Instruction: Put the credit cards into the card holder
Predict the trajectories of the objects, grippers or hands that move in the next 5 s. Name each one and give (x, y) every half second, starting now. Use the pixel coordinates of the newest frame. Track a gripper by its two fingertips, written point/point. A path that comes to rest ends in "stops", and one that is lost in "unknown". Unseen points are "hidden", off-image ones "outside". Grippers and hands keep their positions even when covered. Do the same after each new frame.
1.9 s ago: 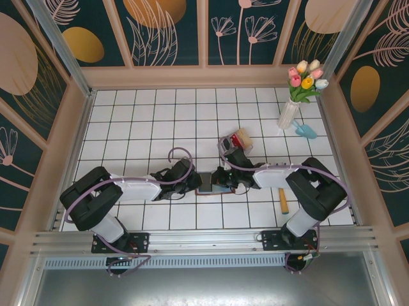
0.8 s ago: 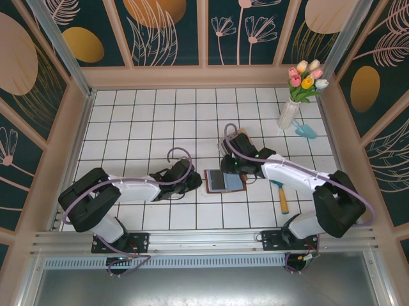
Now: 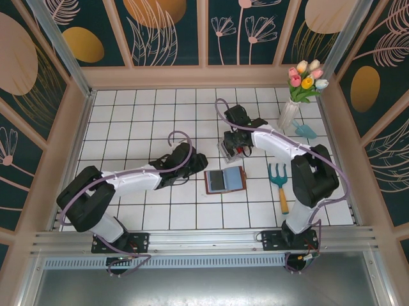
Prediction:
clear plastic card box: (234, 147) (235, 146) (236, 145) (242, 143) (246, 142) stops
black credit card: (228, 149) (228, 147) (230, 146) (228, 140) (226, 137) (224, 137) (221, 138) (221, 159) (220, 174) stops
red credit card: (236, 145) hidden hidden hidden hidden (247, 141) stops
robot's left gripper: (196, 164)/(204, 160) (198, 165)/(206, 161) (198, 166)/(206, 162) (198, 167)/(207, 163) (200, 157)/(208, 150) (213, 141)/(215, 137) (215, 138)/(216, 137) (213, 151)/(214, 151) (216, 173)/(217, 172) stops
robot's right gripper: (230, 142)/(238, 140) (229, 144)/(236, 142) (234, 141)/(237, 140) (236, 140)/(237, 140) (236, 132)/(236, 132) (229, 136)/(229, 136) (228, 135)/(228, 135) (238, 157)/(243, 159) (239, 173)/(245, 176) (235, 173)/(248, 176) (243, 177)/(246, 177)

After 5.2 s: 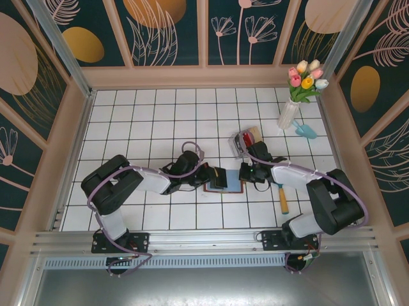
black credit card: (220, 177) (226, 179) (227, 180) stops
robot's left gripper: (216, 175)/(217, 175) (221, 177)/(221, 177) (223, 178)/(223, 178) (221, 179)/(225, 177) (214, 178)/(221, 175) (207, 156)/(217, 152) (211, 152)/(222, 147) stops
robot's right gripper: (242, 176)/(243, 176) (239, 174)/(240, 175) (236, 176)/(237, 176) (237, 177)/(237, 178) (237, 179)/(241, 181) (250, 138)/(260, 140) (248, 136)/(256, 135) (248, 138)/(255, 136) (253, 136)/(257, 135) (254, 135)/(258, 135) (258, 133)/(260, 133)

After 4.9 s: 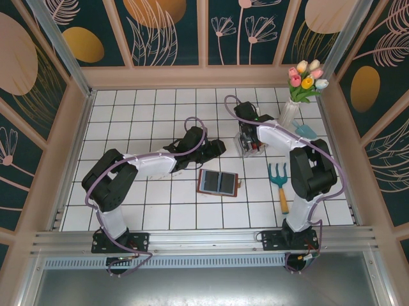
red credit card: (251, 140) (250, 135) (245, 129) (237, 129) (230, 132) (224, 135) (227, 140) (234, 177) (238, 182) stops
robot's left gripper: (213, 153)/(223, 148) (213, 154)/(223, 148) (212, 150)/(222, 144) (216, 133)/(221, 126) (222, 131)/(223, 129) (220, 132)/(220, 132) (216, 140)/(219, 134) (192, 169)/(203, 164) (198, 177)/(207, 174) (203, 176)/(209, 174) (208, 173)/(209, 173)
robot's right gripper: (258, 133)/(260, 133) (257, 129)/(257, 129) (254, 124)/(255, 124) (237, 127)/(237, 127) (231, 128)/(231, 128) (229, 132)/(231, 133) (232, 137)/(232, 137) (236, 173)/(236, 173) (241, 178)/(242, 178) stops

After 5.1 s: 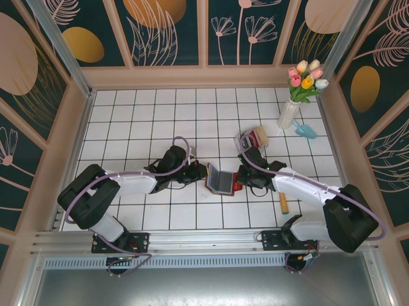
red credit card: (238, 182) (239, 176) (228, 161) hidden hidden hidden (226, 177) (224, 177) (220, 178) (215, 178) (209, 178)
robot's left gripper: (208, 173)/(209, 173) (207, 170)/(207, 169) (208, 168)/(208, 168) (207, 169)/(207, 169) (206, 170)/(206, 169) (203, 176)/(203, 176) (201, 178)/(202, 177) stops
robot's right gripper: (243, 178)/(243, 178) (243, 168)/(244, 169) (220, 158)/(221, 158) (215, 159)/(216, 159) (229, 162)/(229, 162) (230, 159)/(230, 159) (228, 171)/(228, 171) (228, 174)/(228, 174) (224, 175)/(225, 175) (221, 175)/(221, 176) (213, 175)/(213, 175)

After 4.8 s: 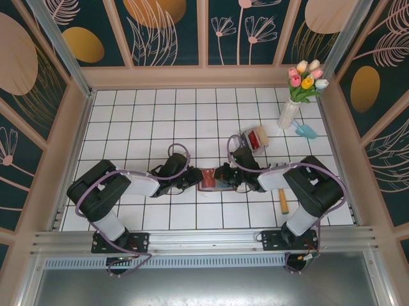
robot's left gripper: (200, 178)/(203, 177) (200, 177)/(201, 177) (200, 177)/(201, 177) (200, 177)/(201, 177) (200, 177)/(200, 176) (194, 178)/(199, 176) (192, 170)/(201, 167) (194, 166)/(203, 163) stops
robot's right gripper: (214, 175)/(214, 176) (216, 174)/(219, 175) (226, 172)/(229, 173) (217, 170)/(220, 171) (215, 177)/(215, 177) (235, 138)/(243, 139) (262, 132)/(273, 132) (261, 133)/(271, 133) (265, 133)/(274, 133) (268, 132)/(273, 132) (272, 131)/(273, 131)

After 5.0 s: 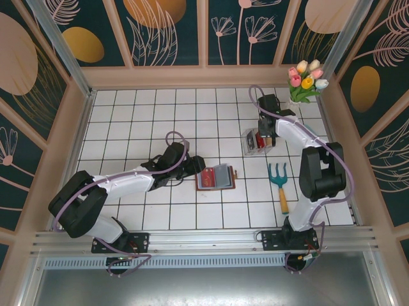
clear plastic card box: (258, 141) (258, 141) (258, 141) (246, 142) (234, 144) (230, 144) (232, 144) (234, 143) stops
gold credit card: (268, 137) (269, 137) (269, 137) (257, 139) (245, 140) (240, 141) (241, 141) (243, 141) (244, 140) (244, 137) (240, 131)
robot's right gripper: (272, 131)/(273, 131) (269, 130)/(277, 130) (267, 133)/(276, 134) (257, 132)/(261, 133) (236, 139)/(245, 138) (237, 139)/(247, 138) (241, 138)/(249, 137) (244, 138)/(252, 136) (248, 136)/(253, 135) (249, 134)/(251, 134) (247, 122)/(247, 122)

